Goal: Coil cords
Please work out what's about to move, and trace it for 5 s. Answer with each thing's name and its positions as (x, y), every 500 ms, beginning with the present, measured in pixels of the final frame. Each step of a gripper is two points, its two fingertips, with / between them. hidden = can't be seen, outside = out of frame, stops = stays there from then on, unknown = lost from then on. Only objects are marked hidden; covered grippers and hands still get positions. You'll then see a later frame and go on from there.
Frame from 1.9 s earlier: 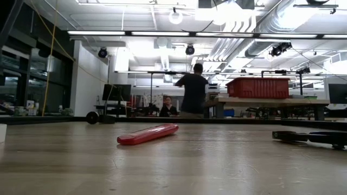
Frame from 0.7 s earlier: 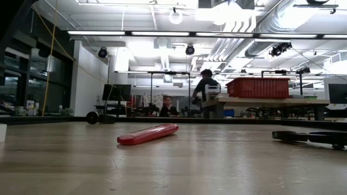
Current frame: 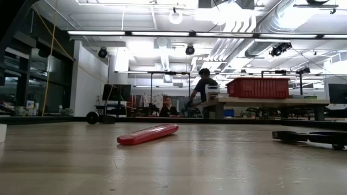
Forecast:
thin black cord: (216, 23) (218, 23) (221, 24) (222, 25) (221, 26) (219, 30) (221, 19) (185, 9) (194, 14) (204, 25) (206, 41)
robot's right gripper: outside outside outside outside outside (213, 1)/(216, 6) (248, 30)/(250, 37) (219, 39)/(230, 45) (247, 75)/(258, 74) (256, 84)/(265, 85) (256, 91)/(270, 88)

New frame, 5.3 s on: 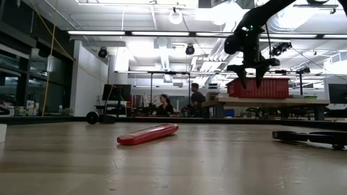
thin black cord: (200, 46) (196, 41) (196, 39) (195, 38) (179, 36) (151, 34) (171, 34) (151, 29) (163, 30) (179, 32) (172, 42)
robot's right gripper: (246, 89)/(258, 88) (283, 82)/(295, 78) (278, 68)/(289, 68) (229, 32)/(236, 39) outside outside outside outside outside outside outside

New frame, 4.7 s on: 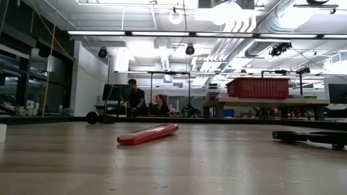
thin black cord: (184, 33) (164, 48) (156, 43) (150, 44) (176, 49) (155, 43) (155, 44) (155, 44) (158, 44) (172, 42) (179, 44)

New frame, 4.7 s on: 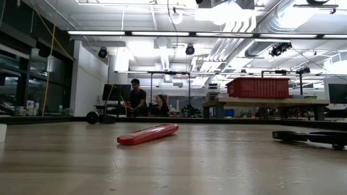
thin black cord: (177, 41) (179, 46) (181, 51) (195, 44) (186, 41) (185, 40) (193, 39) (197, 39) (200, 39) (205, 36) (211, 31)

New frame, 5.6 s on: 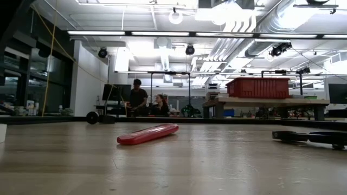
thin black cord: (218, 24) (221, 16) (222, 9) (220, 6) hidden hidden hidden hidden hidden hidden hidden

